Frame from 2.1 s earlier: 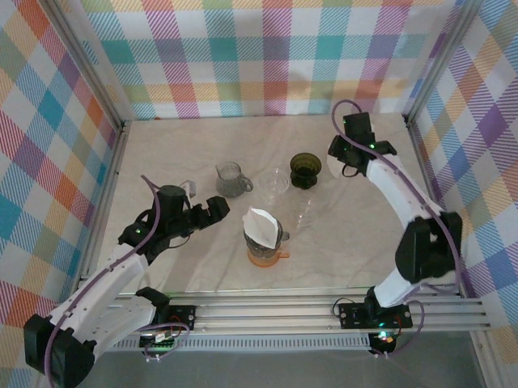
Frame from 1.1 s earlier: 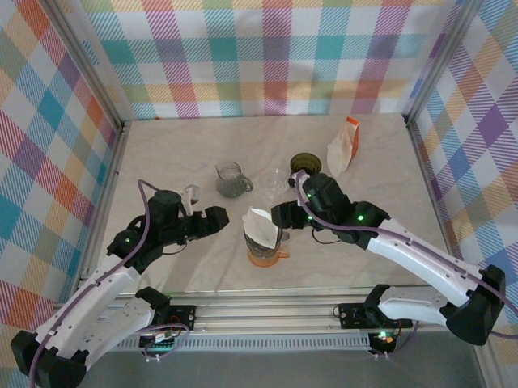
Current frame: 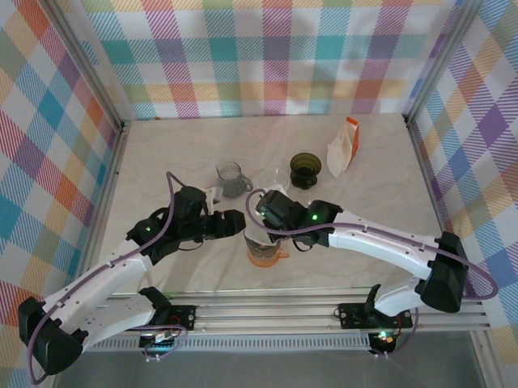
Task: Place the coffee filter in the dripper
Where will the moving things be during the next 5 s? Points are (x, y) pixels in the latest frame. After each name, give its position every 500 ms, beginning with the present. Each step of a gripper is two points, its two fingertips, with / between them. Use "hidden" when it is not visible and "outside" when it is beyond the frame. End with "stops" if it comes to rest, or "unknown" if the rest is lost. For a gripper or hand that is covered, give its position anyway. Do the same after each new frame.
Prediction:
robot's left gripper: (231, 224)/(245, 221) (238, 228)/(247, 227) (240, 231)/(248, 229) (239, 231)/(248, 230) (234, 229)/(247, 226) (237, 228)/(249, 226) (236, 229)/(247, 227) (235, 230)/(248, 227) (216, 219)/(238, 214) (194, 222)/(216, 217) (193, 226)/(216, 221)
robot's right gripper: (275, 219)/(275, 219) (274, 220)/(274, 219) (263, 222)/(281, 213) (266, 228)/(282, 219) (263, 230)/(279, 222) (262, 233)/(279, 224) (261, 226)/(280, 217) (271, 224)/(291, 216) (293, 230)/(311, 225) (292, 254)/(303, 252) (288, 256)/(300, 253)

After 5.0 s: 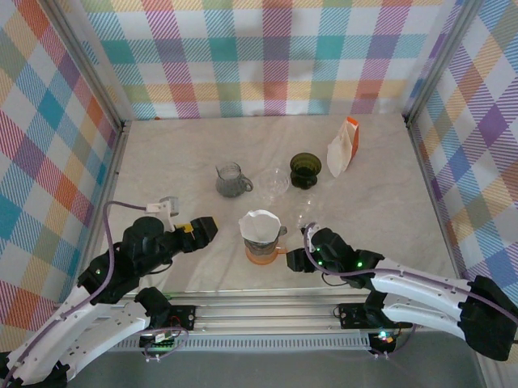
first white paper coffee filter: (260, 227) (260, 227) (259, 227) (248, 225) (219, 221) (187, 210) stops
grey dripper: (262, 234) (262, 234) (261, 234) (251, 232) (223, 227) (192, 217) stops
orange glass server: (262, 250) (262, 250) (261, 250) (253, 248) (227, 243) (200, 234) stops
clear glass server: (305, 210) (305, 210) (305, 210) (305, 210) (305, 210) (305, 210) (305, 210) (305, 210) (305, 210) (306, 210) (298, 222)
robot's left gripper: (193, 226)/(216, 221) (193, 226)/(217, 221) (194, 226)/(218, 221) (190, 227)/(214, 221) (182, 228)/(206, 222) (175, 230)/(199, 224) (173, 231)/(198, 225) (176, 230)/(201, 224) (178, 230)/(203, 225) stops
robot's right gripper: (288, 256)/(300, 253) (286, 257)/(294, 253) (278, 255)/(284, 251) (268, 253)/(274, 249) (241, 245)/(247, 241) (211, 230)/(218, 226) (225, 241)/(236, 236) (262, 217)/(279, 212) (304, 221)/(322, 221) (308, 227)/(318, 226) (308, 232)/(311, 231)

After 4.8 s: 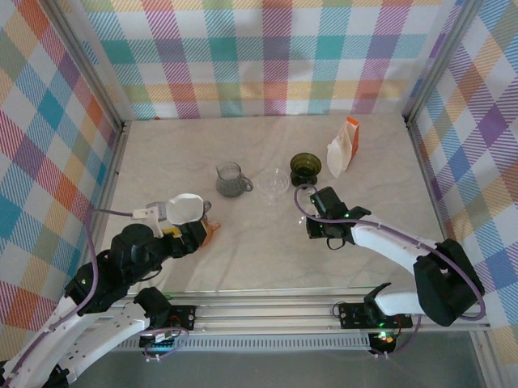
clear glass server: (307, 210) (284, 239) (282, 242) stops
clear glass dripper: (274, 183) (274, 183) (274, 183) (274, 183) (274, 183) (274, 183) (271, 185) (275, 211) (280, 230) stops
robot's right gripper: (311, 226)/(315, 226) (295, 254)/(298, 253) (287, 265)/(294, 260) (275, 241)/(292, 232) (277, 206)/(294, 201) (275, 198)/(282, 196) (278, 193)/(281, 192) (284, 230)/(287, 228) (287, 241)/(290, 239) (290, 250)/(293, 247) (283, 255)/(302, 244)

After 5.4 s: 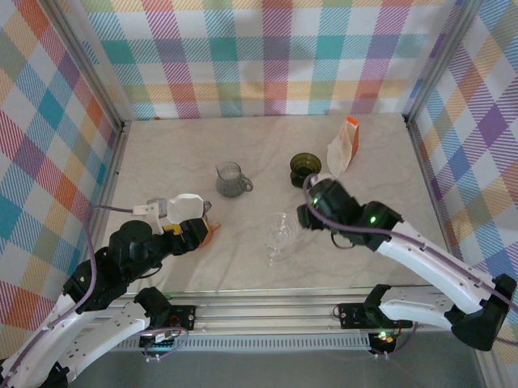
second white paper coffee filter: (336, 158) (336, 158) (336, 158) (336, 158) (336, 159) (328, 162) (308, 199) (296, 219) (289, 223) (284, 226) (281, 226)
robot's left gripper: (181, 226)/(206, 221) (184, 224)/(208, 219) (189, 222)/(214, 218) (191, 221)/(216, 217) (192, 222)/(217, 218) (193, 223)/(217, 219) (194, 223)/(217, 220) (198, 224)/(221, 222) (210, 221)/(233, 219) (246, 218)/(265, 219) (254, 219)/(270, 220)
robot's right gripper: (303, 211)/(320, 207) (320, 160)/(336, 162) (336, 153)/(347, 155) (337, 158)/(345, 159) (342, 162)/(342, 162) (339, 155)/(339, 155) (314, 201)/(315, 201) (297, 227)/(298, 227) (295, 228)/(296, 228) (293, 224)/(294, 224) (287, 222)/(299, 222)

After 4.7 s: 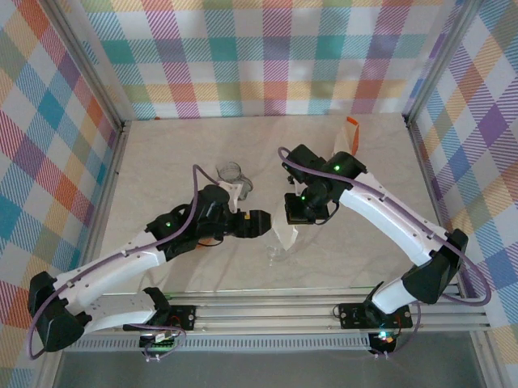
second white paper coffee filter: (284, 225) (280, 226) (274, 226) stops
robot's left gripper: (252, 219)/(271, 220) (250, 217)/(268, 217) (242, 214)/(260, 214) (242, 214)/(260, 214) (246, 222)/(264, 221) (250, 226)/(263, 225) stops
robot's right gripper: (292, 222)/(293, 222) (288, 220)/(302, 220) (281, 221)/(297, 218) (284, 224)/(286, 223) (288, 224)/(288, 224) (287, 226)/(288, 226) (280, 223)/(299, 214) (277, 230)/(296, 221) (276, 235)/(294, 227) (275, 235)/(293, 227) (275, 229)/(295, 222)

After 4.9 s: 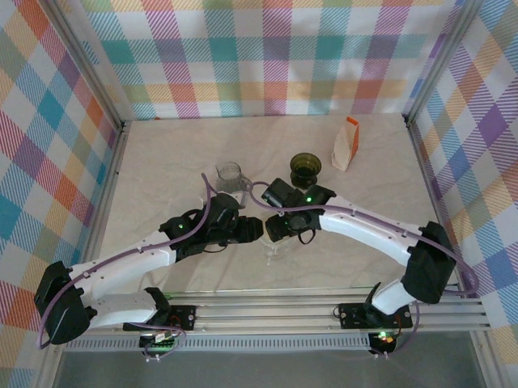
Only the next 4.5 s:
clear glass dripper: (276, 231) (276, 231) (276, 231) (276, 231) (276, 231) (276, 231) (276, 231) (276, 231) (280, 227) (280, 220)
second white paper coffee filter: (275, 228) (275, 227) (275, 227) (275, 227) (275, 227) (275, 227) (275, 227) (275, 227) (280, 223) (280, 215)
robot's left gripper: (252, 229)/(262, 228) (252, 229)/(261, 228) (251, 230)/(263, 229) (247, 222)/(265, 221) (221, 211)/(244, 209) (199, 217)/(223, 214) (196, 220)/(221, 216) stops
robot's right gripper: (275, 232)/(294, 224) (287, 225)/(308, 218) (290, 219)/(311, 213) (300, 219)/(321, 214) (312, 248)/(331, 244) (301, 269)/(317, 264) (287, 270)/(298, 262) (286, 264)/(295, 259) (286, 261)/(291, 258) (284, 255)/(290, 252)

